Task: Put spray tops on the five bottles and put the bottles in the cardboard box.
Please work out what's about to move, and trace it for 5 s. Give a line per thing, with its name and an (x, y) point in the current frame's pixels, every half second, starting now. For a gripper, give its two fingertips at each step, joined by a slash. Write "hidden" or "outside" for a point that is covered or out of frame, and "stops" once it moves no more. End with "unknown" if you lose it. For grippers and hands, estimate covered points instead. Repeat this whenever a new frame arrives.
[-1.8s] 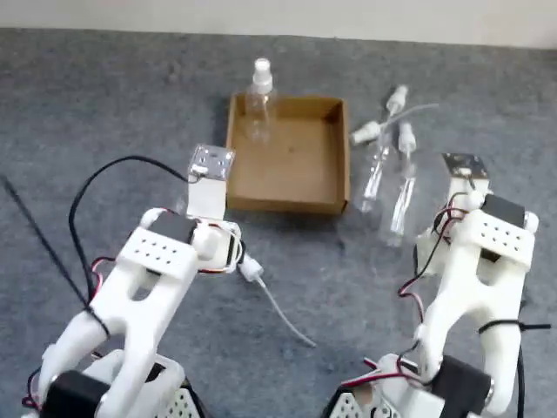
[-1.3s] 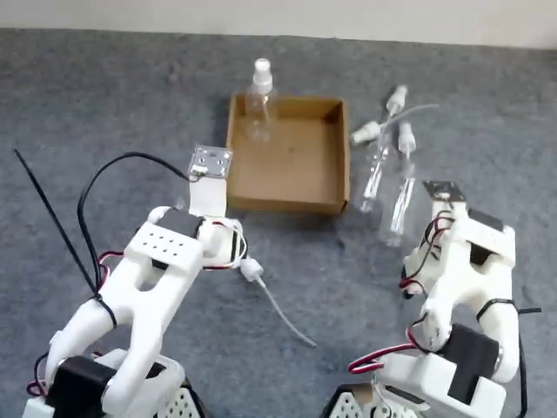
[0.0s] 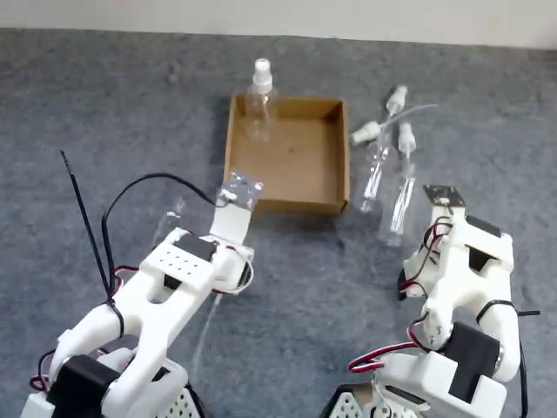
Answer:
white spray top with tube: (218, 296) (199, 295) (186, 295) (180, 289) hidden hidden (90, 165) (108, 157) (127, 149) (137, 154) (163, 175)
left gripper: (211, 273)/(231, 280) (197, 273)/(214, 283) (187, 274)/(203, 285) (183, 269)/(199, 280) (159, 212)/(179, 218) (113, 160)/(143, 154) (52, 149)/(95, 131) (73, 141)/(115, 124) (94, 133)/(135, 118) (109, 138)/(149, 126) (141, 159)/(177, 152)
right gripper: (402, 292)/(431, 280) (402, 293)/(431, 281) (402, 295)/(430, 281) (401, 294)/(430, 280) (344, 259)/(372, 243) (269, 236)/(297, 216) (225, 265)/(252, 243) (218, 268)/(247, 244) (212, 271)/(242, 244) stops

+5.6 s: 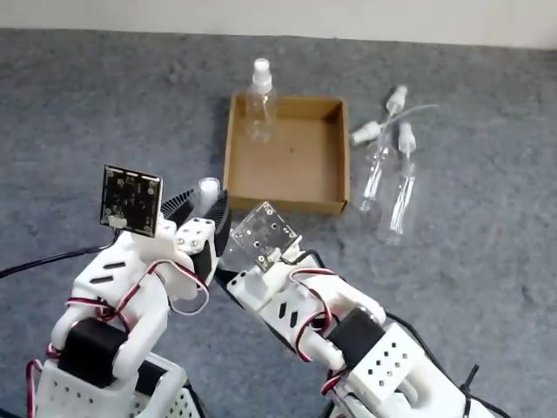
white spray top with tube: (210, 206) (217, 190) (245, 153) (238, 85) (235, 100) (216, 108) (243, 111) (308, 52) (312, 51) (316, 50) (320, 49)
clear plastic bottle: (241, 258) (246, 243) (265, 200) (257, 134) (254, 148) (235, 158) (254, 156) (310, 96) (310, 91) (314, 88) (320, 86)
left gripper: (195, 189)/(225, 190) (199, 186)/(243, 191) (167, 194)/(216, 200) (196, 200)/(238, 210) (200, 190)/(252, 217) (197, 201)/(250, 230) (204, 195)/(248, 227) (202, 202)/(225, 202) (194, 195)/(212, 195) (191, 192)/(207, 192) (191, 192)/(207, 192)
right gripper: (214, 270)/(245, 244) (224, 259)/(259, 232) (238, 206)/(277, 184) (228, 148)/(270, 129) (228, 163)/(269, 142) (205, 165)/(250, 145) (227, 161)/(268, 144) (288, 98)/(325, 89) (289, 88)/(325, 83) (294, 84)/(329, 81) (301, 84)/(334, 80)

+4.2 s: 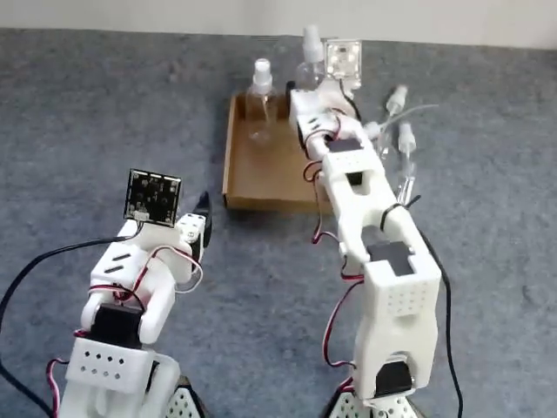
white spray top with tube: (313, 50) (317, 50) (321, 49) (288, 77) (246, 111) (237, 130) (273, 98) (300, 72) (310, 66) stops
clear plastic bottle: (311, 89) (316, 87) (322, 86) (294, 116) (259, 155) (249, 173) (281, 144) (304, 115) (312, 102) stops
left gripper: (191, 192)/(207, 192) (191, 192)/(207, 192) (191, 192)/(207, 192) (198, 193)/(228, 207) (208, 193)/(254, 226) (213, 188)/(265, 233) (209, 191)/(262, 221) (206, 196)/(245, 208) (206, 199)/(220, 199) stops
right gripper: (290, 84)/(326, 81) (297, 84)/(331, 80) (303, 84)/(337, 79) (275, 121)/(310, 110) (239, 167)/(275, 149) (227, 184)/(265, 165) (256, 150)/(296, 136) (281, 117)/(320, 108) (293, 98)/(327, 93) stops

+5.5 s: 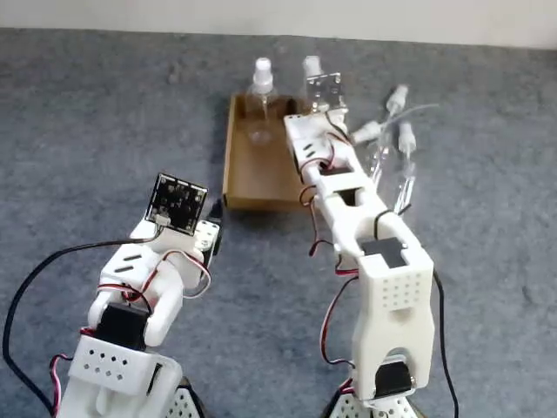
clear plastic bottle: (399, 206) (399, 206) (399, 206) (399, 206) (399, 206) hidden hidden (474, 251) (478, 246) (481, 253) (475, 264)
clear plastic bottle: (372, 176) (372, 176) (372, 176) (372, 176) (371, 175) (376, 175) (386, 179) stops
white spray top with tube: (407, 146) (407, 146) (407, 146) (407, 146) (407, 146) (410, 149) (416, 152) stops
left gripper: (206, 199)/(220, 199) (206, 199)/(220, 199) (206, 198)/(219, 199) (206, 198)/(219, 199) (205, 198)/(218, 199) (205, 198)/(218, 199) (203, 197)/(216, 198) (167, 204)/(181, 206) (118, 218)/(134, 221) (119, 222)/(135, 225) (131, 228)/(147, 231)
right gripper: (291, 100)/(330, 97) (291, 86)/(332, 84) (341, 113)/(381, 112) (391, 139)/(431, 140) (390, 179)/(426, 179) (401, 218)/(433, 212) (436, 252)/(465, 239) (449, 264)/(481, 245) (445, 256)/(477, 235) (452, 235)/(478, 222) (433, 199)/(460, 192)

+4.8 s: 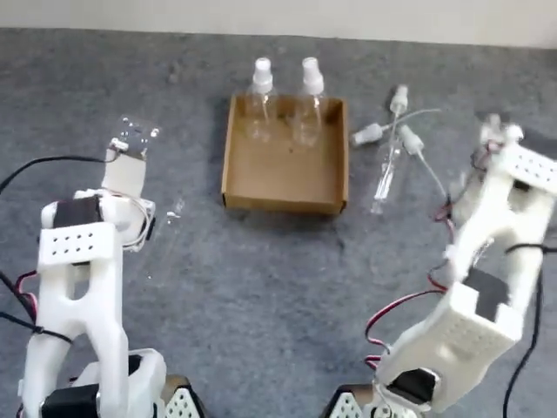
clear plastic bottle: (386, 179) hidden hidden (374, 207) (377, 213) stops
white spray top with tube: (419, 152) hidden hidden hidden hidden hidden (267, 261) (256, 265) (246, 268) stops
white spray top with tube: (397, 110) hidden hidden (397, 110) (388, 114) (382, 121) stops
left gripper: (124, 225)/(140, 228) (140, 232)/(156, 235) (149, 237)/(166, 239) (149, 237)/(167, 239) (150, 238)/(167, 239) (146, 234)/(164, 236) (137, 226)/(157, 227) (136, 226)/(162, 229) (138, 227)/(169, 231) (149, 232)/(183, 234) (161, 237)/(197, 238)
right gripper: (448, 218)/(475, 209) (411, 172)/(436, 168) (395, 145)/(417, 144) (411, 139)/(429, 138) (412, 134)/(430, 133) (357, 174)/(375, 169) (246, 252)/(264, 242) (240, 240)/(263, 229) (253, 233)/(281, 222) (341, 248)/(371, 241) (430, 263)/(461, 261)

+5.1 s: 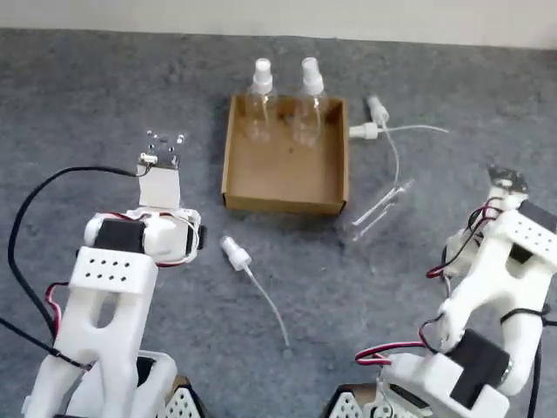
clear plastic bottle: (473, 268) (473, 268) hidden hidden hidden (406, 266) (403, 266) (350, 245) hidden hidden hidden
white spray top with tube: (246, 268) (246, 268) (246, 268) (233, 274) (211, 281) (192, 282) (193, 278) hidden hidden (93, 173) (123, 156)
left gripper: (163, 238)/(199, 239) (180, 240)/(217, 242) (218, 253)/(248, 256) (219, 257)/(239, 261) (202, 262)/(221, 270) (186, 259)/(204, 268) (191, 253)/(210, 261) (173, 215)/(191, 221) (123, 177)/(150, 174) (61, 158)/(102, 143) (92, 138)/(130, 122)
right gripper: (447, 266)/(480, 265) (465, 255)/(497, 256) (462, 266)/(492, 264) (440, 262)/(467, 251) (411, 271)/(437, 253) (390, 286)/(415, 264) (387, 286)/(412, 264) (337, 265)/(362, 243) (273, 261)/(298, 238) (217, 277)/(243, 254) (213, 284)/(238, 259)

